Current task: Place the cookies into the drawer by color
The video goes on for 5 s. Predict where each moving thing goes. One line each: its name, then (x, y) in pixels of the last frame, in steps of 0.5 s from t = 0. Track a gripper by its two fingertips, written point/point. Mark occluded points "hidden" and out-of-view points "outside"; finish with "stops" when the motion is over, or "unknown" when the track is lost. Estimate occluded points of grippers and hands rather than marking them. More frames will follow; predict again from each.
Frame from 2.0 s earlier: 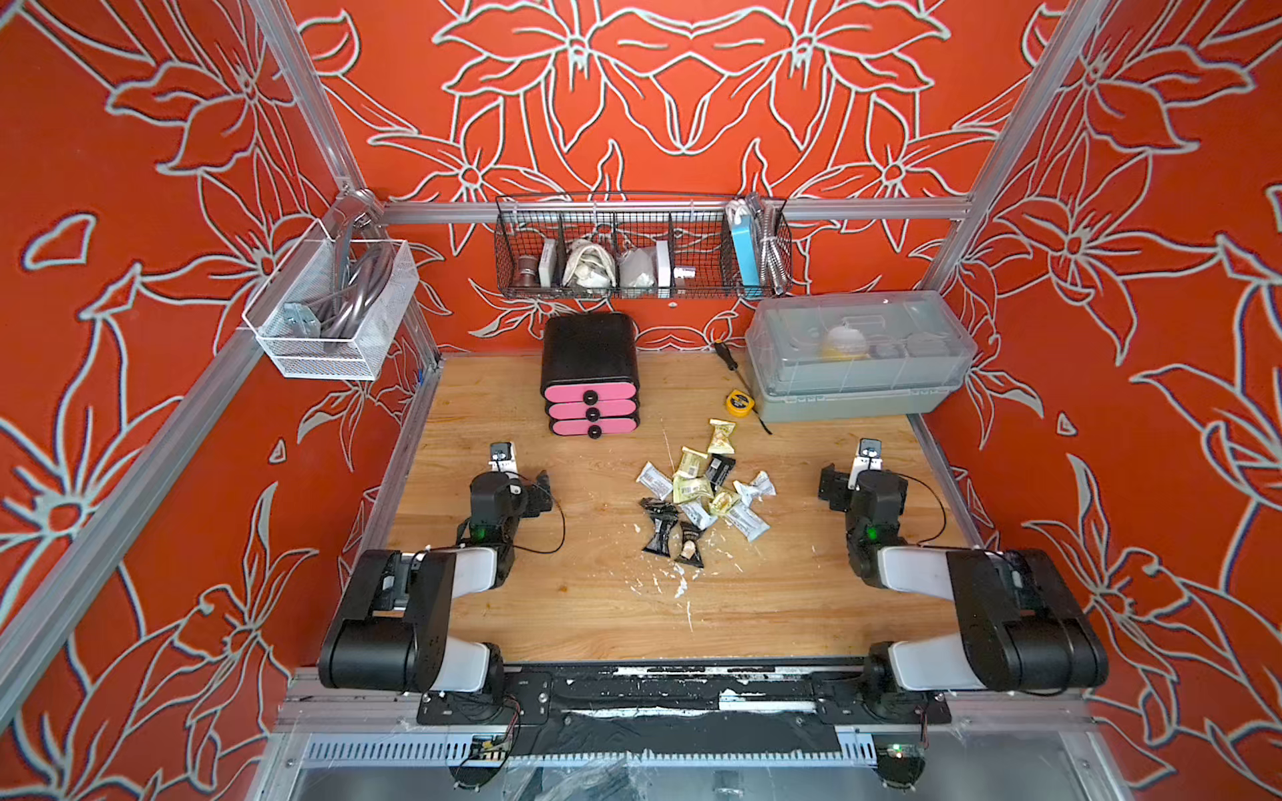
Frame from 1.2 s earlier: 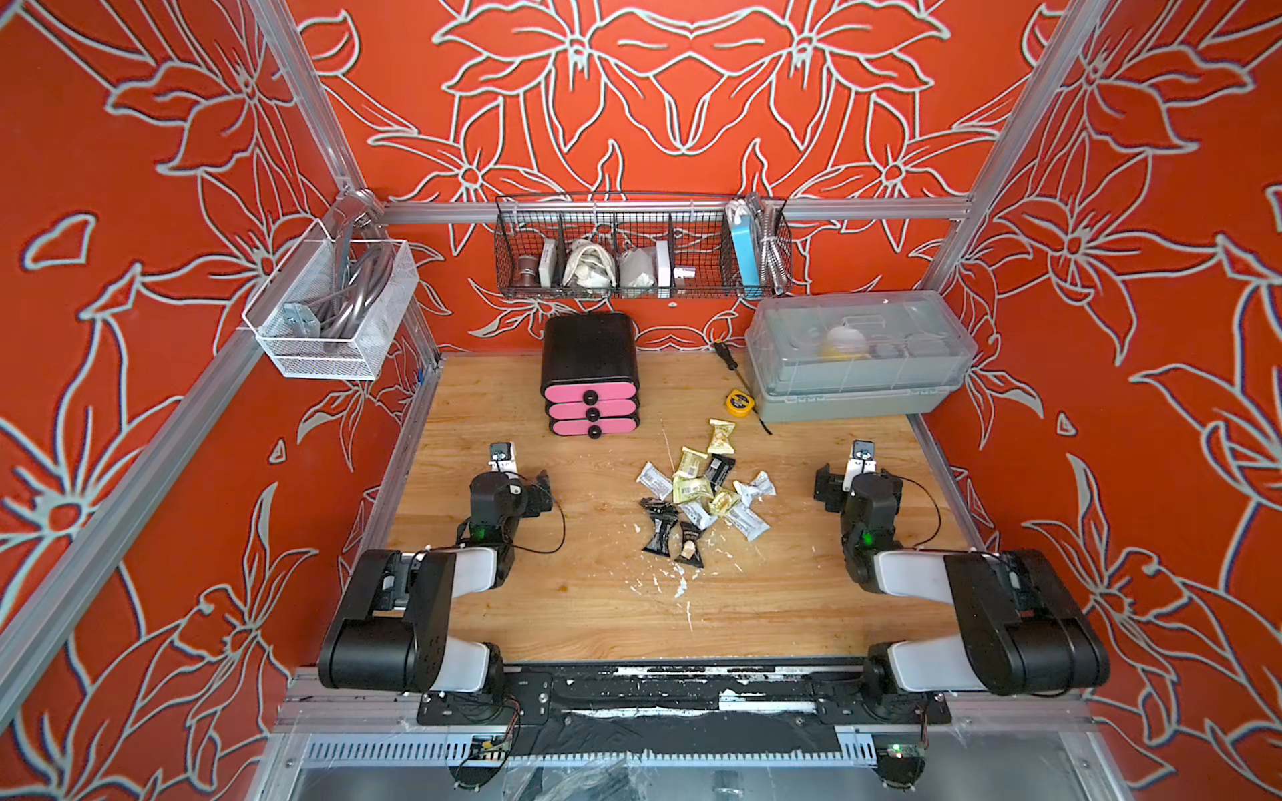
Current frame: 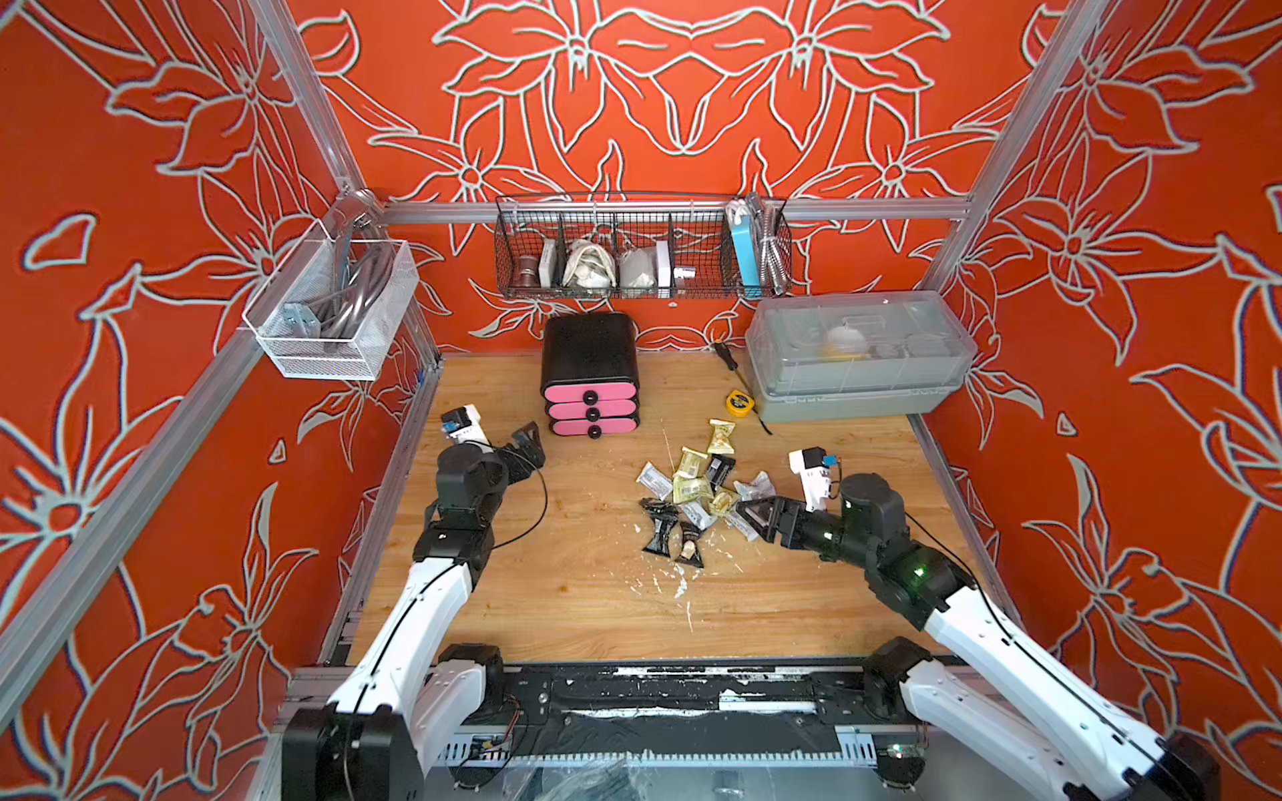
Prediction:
pink drawer: (591, 368) (591, 368) (592, 367) (595, 364) (596, 363) (598, 361) (600, 366) (602, 379) (604, 395) (606, 405) (608, 411)
robot's left gripper: (493, 442)/(536, 426) (552, 468)/(559, 432) (580, 432)/(582, 403) (596, 416)/(595, 392) (600, 403)/(601, 380) (604, 397)/(604, 381) (606, 393)/(606, 382) (607, 408)/(607, 397) (606, 441)/(609, 429) (600, 464)/(607, 443) (582, 456)/(593, 434)

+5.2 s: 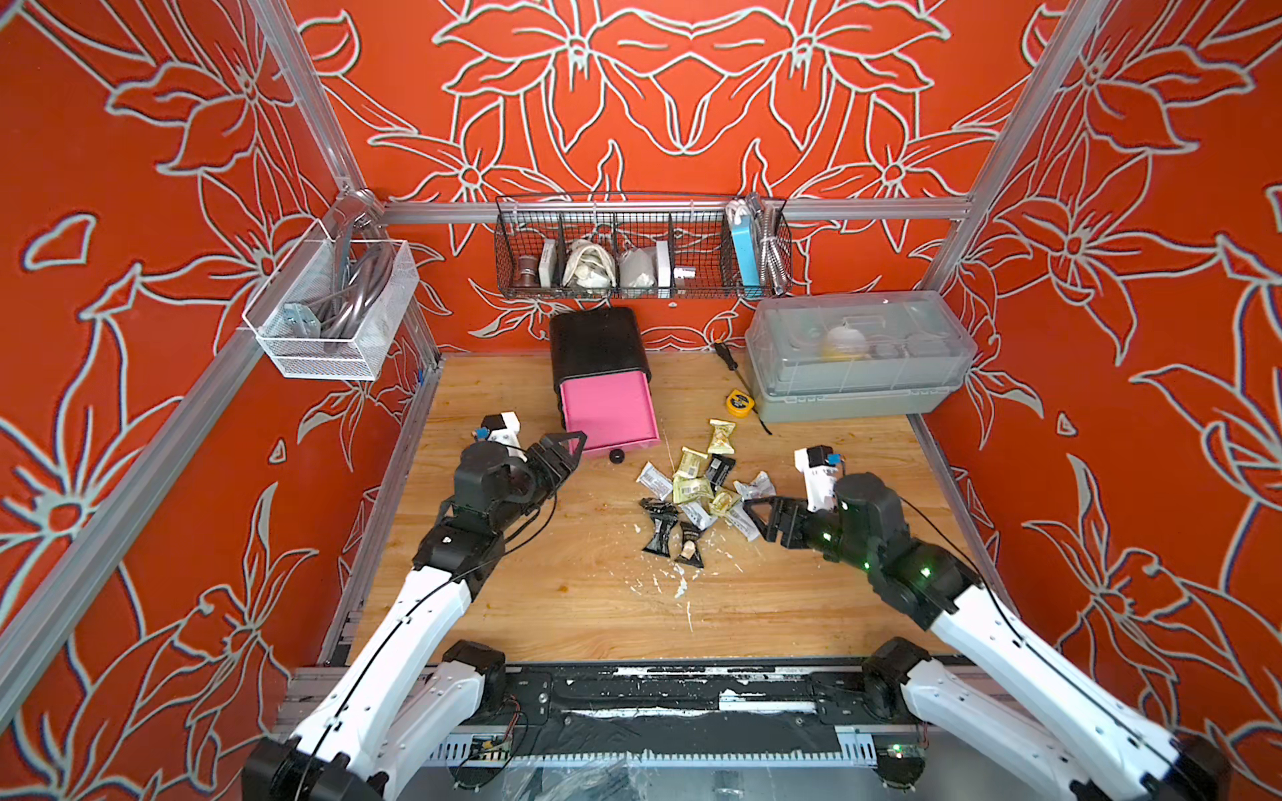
black cookie packet: (659, 535) (659, 535) (659, 535) (658, 535) (645, 506) (614, 445) (591, 422) stops
robot's left gripper: (568, 455)/(584, 435) (531, 478)/(572, 469) (523, 549)/(572, 538) (520, 544)/(568, 534) stops
robot's right gripper: (743, 504)/(772, 506) (676, 512)/(706, 499) (658, 549)/(684, 535) (656, 548)/(663, 545) (655, 529)/(657, 528) (616, 445)/(617, 443) (591, 429)/(593, 428) (591, 442)/(596, 437) (609, 432)/(621, 422) (712, 528)/(728, 520) (703, 561)/(723, 555)

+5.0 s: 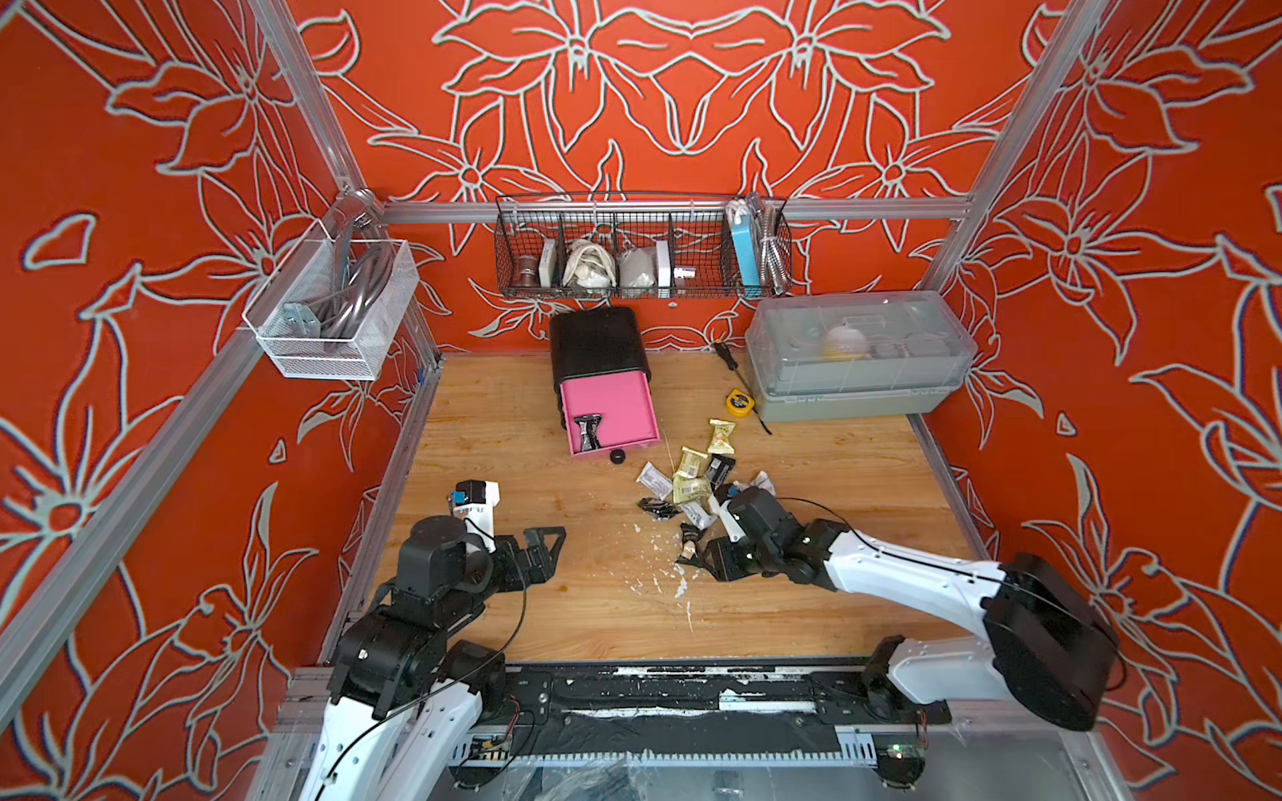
black packet with cookie picture: (689, 545) (689, 543) (695, 521) (645, 437) (619, 419) (613, 424) stops
robot's right gripper: (701, 562)/(721, 556) (694, 561)/(698, 560) (698, 541)/(701, 539) (653, 457)/(655, 454) (628, 432)/(631, 430) (620, 435)/(623, 433) (623, 425)/(637, 416) (687, 478)/(703, 467) (673, 523)/(691, 510) (654, 518)/(670, 506) (664, 522)/(666, 520)

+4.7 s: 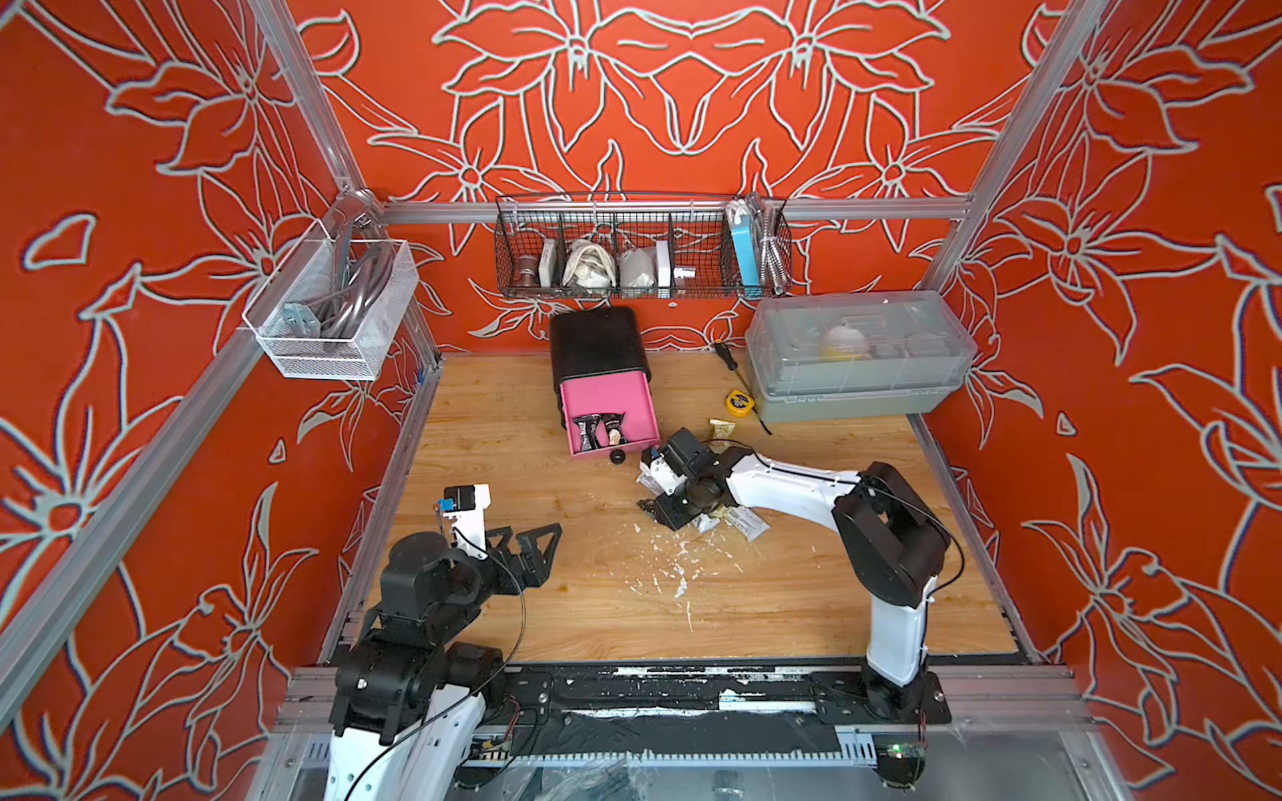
black cookie packet: (659, 509) (661, 517) (661, 428) (651, 400) (635, 419) stops
robot's right gripper: (657, 520)/(669, 512) (667, 523)/(669, 522) (671, 441)/(673, 440) (663, 408)/(665, 408) (644, 412)/(648, 412) (626, 423)/(644, 422) (716, 415)/(731, 417) (730, 449)/(744, 452) (726, 457)/(738, 460) stops

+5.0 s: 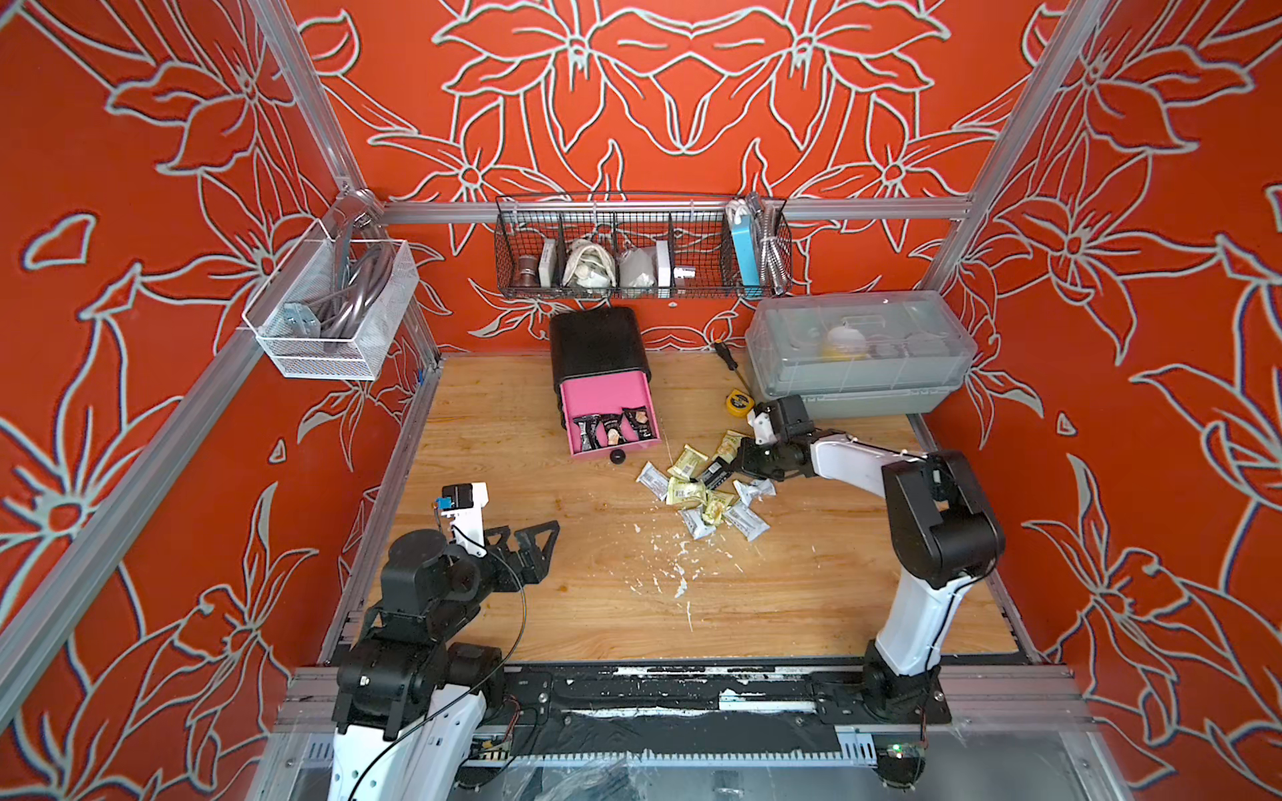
black cookie packet: (715, 475) (732, 453) (692, 397) (623, 389) (609, 395) stops
robot's right gripper: (732, 465)/(733, 465) (738, 433)/(739, 434) (700, 366)/(701, 366) (618, 360)/(619, 360) (605, 374)/(606, 374) (613, 374)/(623, 374) (644, 392)/(655, 391) (638, 467)/(649, 468) (612, 459)/(627, 461) (608, 457)/(621, 460) (607, 454)/(615, 456)

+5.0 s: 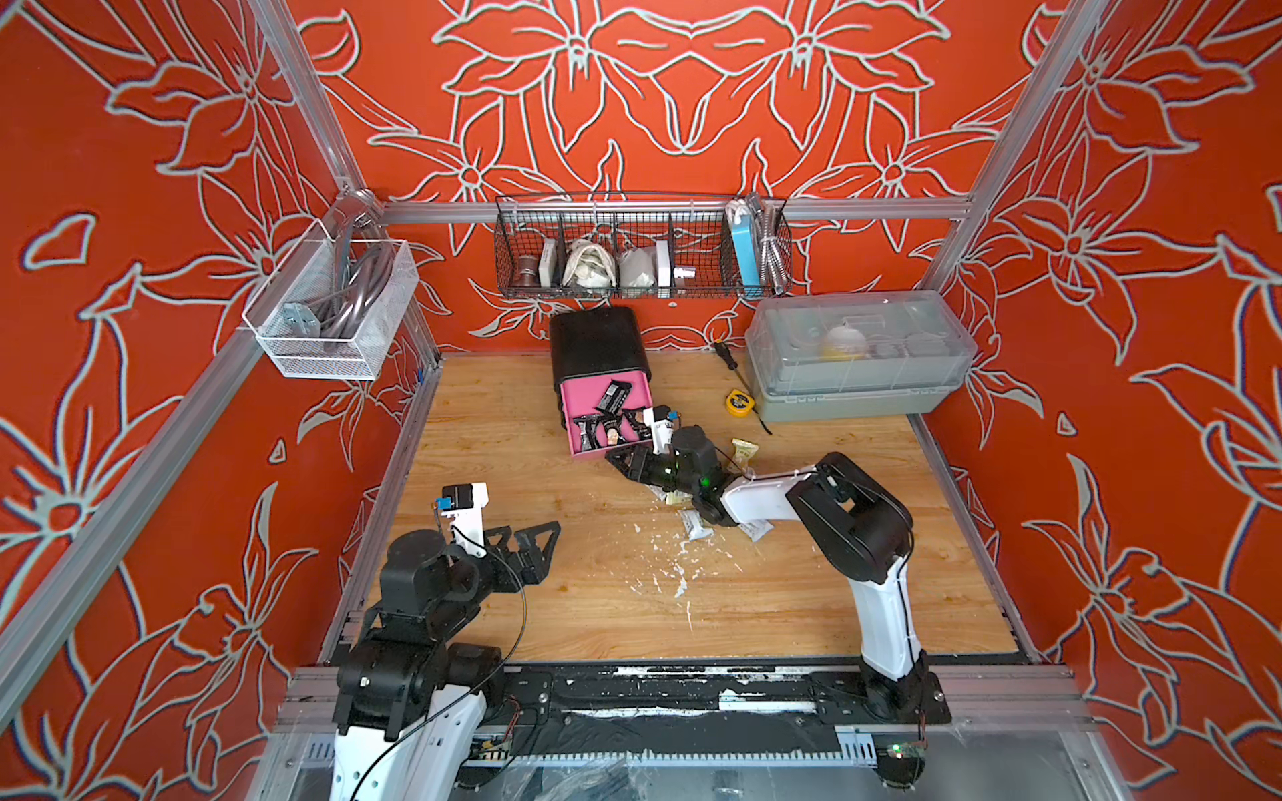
black drawer cabinet: (601, 366) (601, 366) (601, 366) (595, 363) (591, 360) (591, 360) (585, 362) (571, 358) stops
pink drawer: (609, 413) (607, 408) (605, 399) (599, 390) (597, 386) (597, 386) (593, 384) (581, 380) stops
black cookie packet: (589, 431) (587, 425) (585, 413) (581, 398) (579, 392) (579, 392) (575, 391) (563, 382) stops
black packet with cookie picture: (613, 429) (612, 423) (607, 410) (603, 393) (601, 386) (602, 386) (599, 383) (584, 374) stops
black cookie packet: (637, 423) (636, 417) (630, 405) (623, 389) (621, 382) (621, 382) (619, 377) (605, 368) stops
black cookie packet: (613, 396) (612, 394) (609, 385) (602, 376) (599, 372) (599, 372) (597, 368) (580, 362) stops
robot's left gripper: (513, 529)/(558, 526) (513, 529)/(558, 526) (513, 529)/(558, 526) (513, 529)/(558, 526) (513, 529)/(558, 526) (513, 529)/(558, 526) (512, 529)/(558, 526) (512, 529)/(557, 525) (512, 529)/(557, 525) (543, 492)/(566, 469) (585, 437)/(602, 417)
robot's right gripper: (607, 454)/(615, 457) (608, 450)/(617, 453) (602, 434)/(611, 437) (596, 415)/(607, 418) (599, 409)/(611, 411) (600, 408)/(611, 411) (603, 409)/(614, 411) (585, 392)/(601, 394) (595, 369)/(616, 368) (676, 434)/(697, 428) (731, 480)/(752, 475)

